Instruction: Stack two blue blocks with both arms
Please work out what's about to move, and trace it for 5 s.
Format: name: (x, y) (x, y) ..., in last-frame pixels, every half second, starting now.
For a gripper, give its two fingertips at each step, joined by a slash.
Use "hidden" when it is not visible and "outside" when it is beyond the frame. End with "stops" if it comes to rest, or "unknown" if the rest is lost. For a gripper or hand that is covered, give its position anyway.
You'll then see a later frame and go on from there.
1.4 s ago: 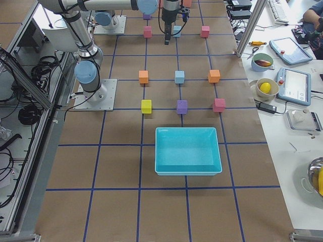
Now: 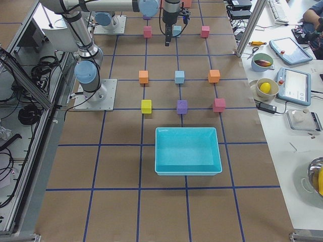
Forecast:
light blue block: (180, 77) (180, 77) (180, 77) (180, 77) (180, 77) (182, 73) (187, 64) (185, 55) (183, 51) stops
right gripper: (167, 46)/(168, 43) (174, 59)/(175, 56) (179, 70)/(180, 66) (180, 78)/(180, 72) (180, 80)/(180, 74) (182, 76)/(183, 70) (187, 68)/(187, 62) (185, 58)/(185, 53) (183, 54)/(184, 49) stops
left gripper: outside outside outside outside (175, 20)/(175, 17) (176, 22)/(176, 19) (178, 27)/(178, 23) (178, 31)/(178, 27) stops

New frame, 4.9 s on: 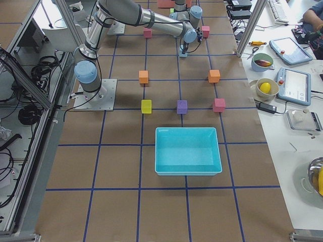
light blue block: (177, 31) hidden hidden hidden (184, 38) (184, 41) (185, 44) stops
right gripper: (183, 54)/(184, 49) (186, 52)/(187, 47) (189, 50)/(190, 46) (187, 50)/(188, 46) (185, 49)/(186, 45) (184, 48)/(184, 44) (183, 47)/(183, 43) stops
left gripper: (177, 33)/(177, 29) (179, 29)/(179, 25) (181, 26)/(181, 22) (183, 33)/(183, 29) (184, 40)/(184, 36) (184, 43)/(184, 39) (185, 46)/(185, 41) (185, 45)/(185, 41) (185, 42)/(185, 38) (185, 34)/(185, 30) (184, 31)/(184, 27)

